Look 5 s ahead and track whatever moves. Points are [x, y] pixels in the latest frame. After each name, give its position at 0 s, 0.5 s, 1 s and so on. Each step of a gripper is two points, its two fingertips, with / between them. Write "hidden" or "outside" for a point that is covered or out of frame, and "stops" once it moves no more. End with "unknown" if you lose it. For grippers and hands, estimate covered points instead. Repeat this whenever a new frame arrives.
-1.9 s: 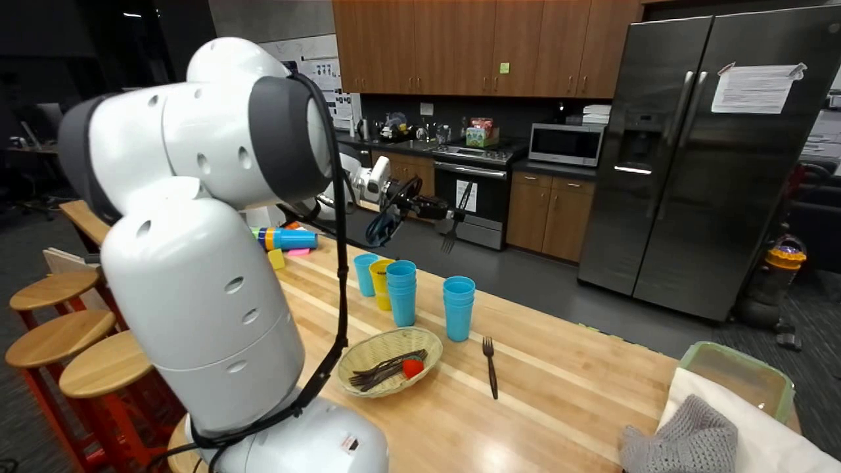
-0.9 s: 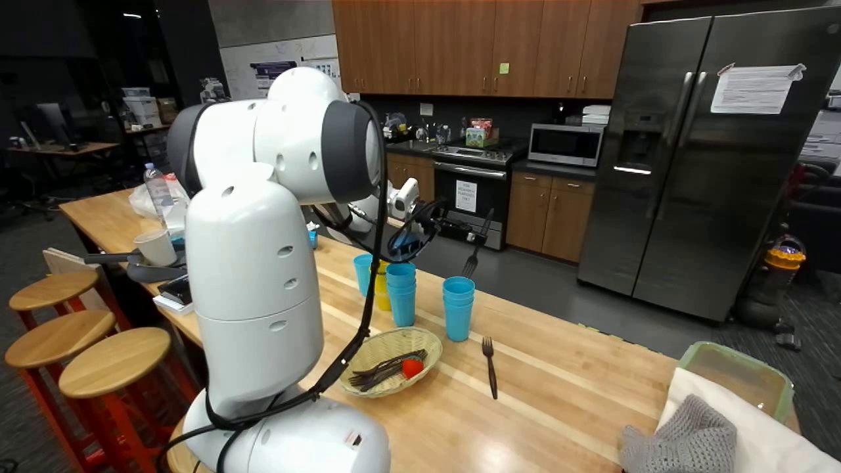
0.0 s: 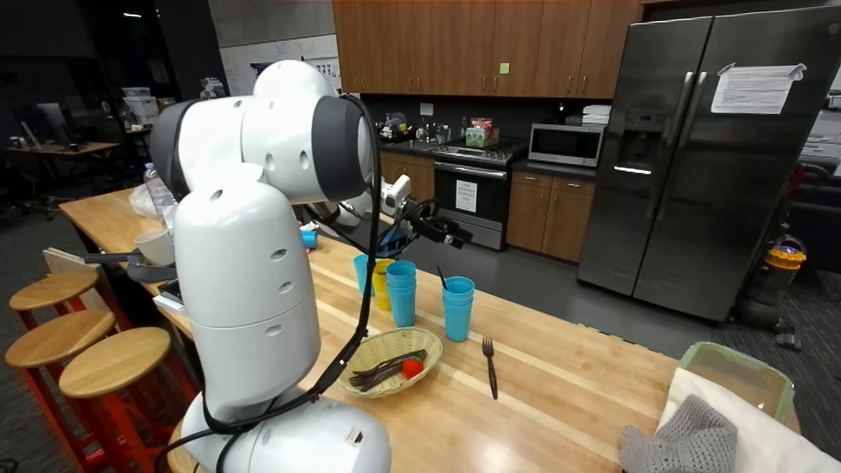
gripper: [465, 245]/[473, 238] [450, 241]/[464, 230] [428, 242]/[450, 229] [417, 248]/[442, 233] [422, 259]/[441, 246] [433, 275]/[434, 265] [436, 290]/[425, 283] [436, 289]/[424, 282] [436, 289]/[424, 282] [432, 290]/[420, 283] [412, 288]/[398, 278]

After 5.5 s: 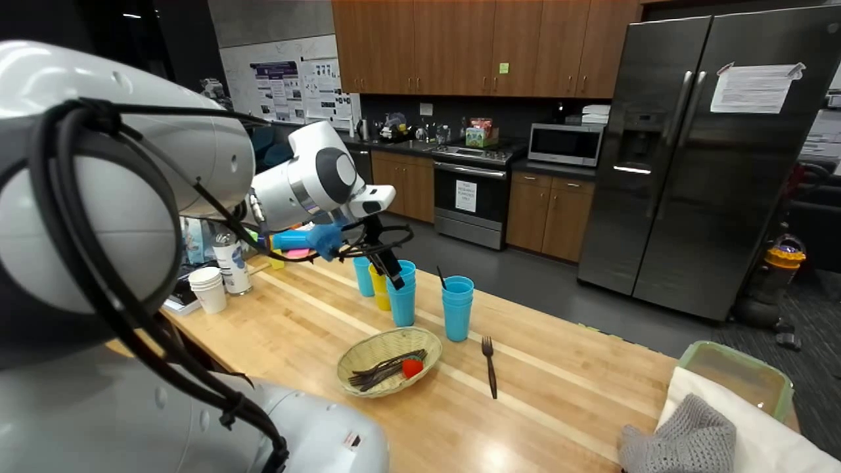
bundle of black forks: [386, 369] [386, 369] [386, 369] [386, 369] [386, 369] [386, 369] [386, 369] [386, 369] [386, 369] [389, 368] [390, 353]
red toy strawberry: [413, 368] [413, 368] [413, 368] [413, 368] [413, 368] [413, 368] [413, 368] [413, 368] [413, 368] [416, 367] [419, 352]
gripper: [402, 287]/[386, 274] [402, 307]/[385, 294] [405, 322]/[390, 309] [404, 324]/[390, 310] [407, 323]/[392, 309] [413, 317]/[397, 305] [410, 320]/[394, 309] [401, 336]/[385, 325] [399, 351]/[388, 343] [397, 346]/[395, 345] [396, 328]/[395, 328]

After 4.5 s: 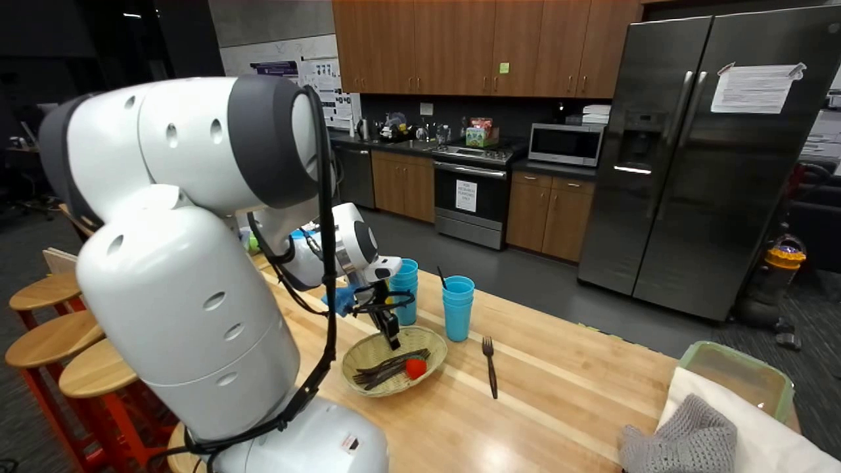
wicker basket: [394, 361] [398, 349] [389, 343] [379, 327] [370, 310] [367, 305] [365, 305] [366, 313] [364, 323] [357, 326] [357, 326]
bundle of black forks: [389, 369] [391, 353] [382, 348] [375, 334] [366, 318] [365, 312] [362, 313] [362, 320] [360, 329] stops
red toy strawberry: [415, 368] [420, 352] [407, 348] [399, 332] [389, 315] [387, 309] [384, 310] [382, 317] [379, 324] stops
stack of blue cups: [403, 292] [403, 292] [403, 292] [404, 290] [413, 284] [429, 288] stops
gripper: [397, 348]/[395, 346] [396, 329]/[396, 329] [387, 324]/[386, 324] [376, 309]/[375, 309] [363, 296]/[362, 296] [362, 293]/[362, 293] [360, 292]/[359, 292] [363, 292]/[358, 292] [366, 288]/[352, 288] [366, 285]/[350, 284] [366, 284]/[352, 280]

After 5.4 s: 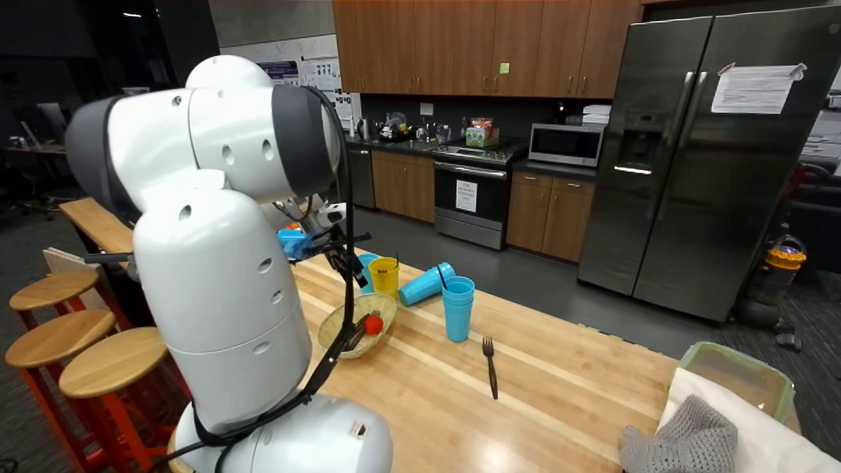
wicker basket: [357, 326] [357, 326] [357, 326] [357, 326] [365, 329] [373, 332] stops
bundle of black forks: [355, 332] [355, 332] [355, 332] [355, 332] [363, 336] [371, 339] stops
red toy strawberry: [373, 325] [373, 325] [373, 325] [373, 325] [381, 328] [390, 331] stops
gripper: [365, 286]/[352, 282] [361, 290]/[347, 287] [355, 295]/[343, 291] [400, 336]/[386, 327] [423, 356]/[407, 343] [426, 349]/[409, 336] [426, 345]/[408, 331] [416, 329]/[397, 316] [394, 320]/[370, 310] [384, 325]/[361, 314] [388, 338]/[370, 326]

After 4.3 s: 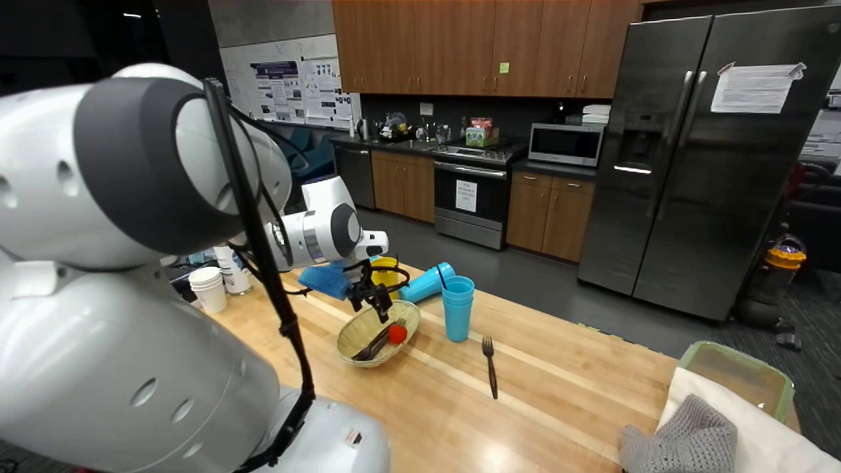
wicker basket: [378, 334] [378, 334] [378, 334] [377, 334] [377, 334] [377, 334] [371, 336] [370, 334] [377, 334] [390, 334] [396, 334]
bundle of black forks: [377, 342] [375, 342] [374, 343] [372, 343] [371, 342] [369, 342] [365, 341] [365, 339] [379, 329] [413, 308] [437, 289]
red toy strawberry: [397, 334] [395, 336] [393, 337] [392, 339] [392, 335] [392, 333] [394, 337] [394, 337] [399, 337] [412, 340] [418, 342]
gripper: [385, 321]/[361, 310] [386, 333]/[366, 322] [390, 340]/[376, 327] [392, 337]/[383, 323] [389, 341]/[382, 327] [388, 342]/[385, 334] [383, 339]/[383, 338] [382, 339]/[382, 338] [395, 335]/[395, 334] [440, 312]/[439, 311] [456, 288]/[455, 286]

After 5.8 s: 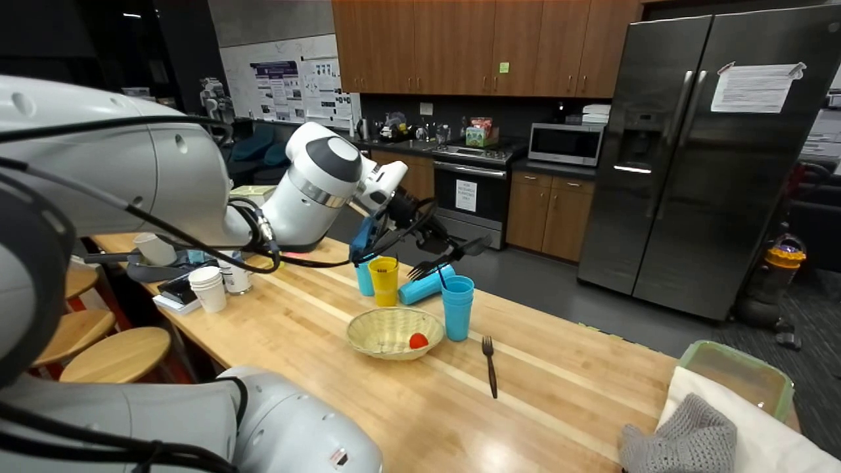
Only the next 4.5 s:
bundle of black forks: [447, 258] [418, 222] [389, 187] [368, 171] [366, 190] [365, 198] [351, 207] [347, 215] [362, 222] [374, 227]
gripper: [463, 256]/[463, 255] [437, 211]/[437, 210] [397, 174]/[396, 173] [375, 163]/[374, 163] [378, 186]/[377, 186] [375, 187]/[374, 187] [357, 190]/[356, 190] [360, 206]/[359, 206] [377, 214]/[377, 214] [388, 220]/[388, 220]

